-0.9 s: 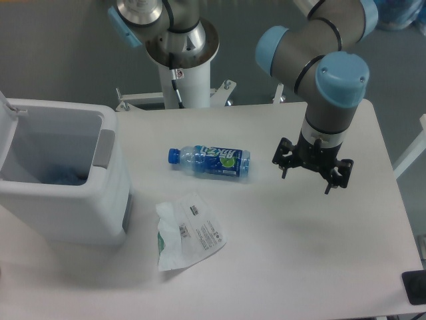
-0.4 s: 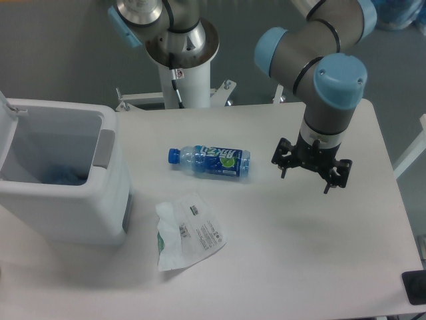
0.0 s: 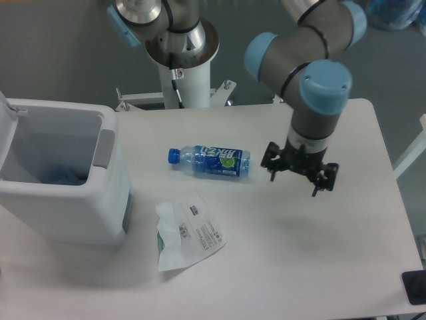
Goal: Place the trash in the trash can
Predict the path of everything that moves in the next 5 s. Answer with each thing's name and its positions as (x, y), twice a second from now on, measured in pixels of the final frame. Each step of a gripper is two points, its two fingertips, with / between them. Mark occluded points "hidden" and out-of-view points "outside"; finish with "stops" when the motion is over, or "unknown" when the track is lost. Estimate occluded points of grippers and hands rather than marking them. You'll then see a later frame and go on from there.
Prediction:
white plastic wrapper: (188, 233) (188, 233) (188, 233) (188, 233) (188, 233) (192, 234) (191, 234) (196, 249) (181, 246) (143, 223) (93, 193)
gripper: (317, 189)/(278, 175) (267, 214)/(228, 204) (209, 220)/(172, 210) (185, 230)/(149, 219) (188, 238)/(153, 229) (181, 243)/(163, 239) (176, 240)/(176, 240) (182, 247)/(182, 247) (176, 247)/(176, 247) (134, 209)/(134, 209) (79, 170)/(79, 170)

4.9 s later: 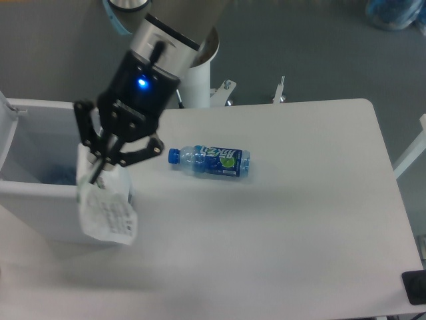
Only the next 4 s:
white plastic wrapper: (104, 199) (51, 170) (51, 165) (52, 165) (44, 166) (38, 162) (56, 171) stops
gripper: (91, 176)/(91, 176) (35, 145)/(35, 145) (29, 127)/(29, 127) (43, 145)/(43, 145) (62, 157)/(39, 140) (73, 158)/(31, 126) (70, 152)/(28, 119) (132, 155)/(86, 127) (262, 156)/(216, 143)

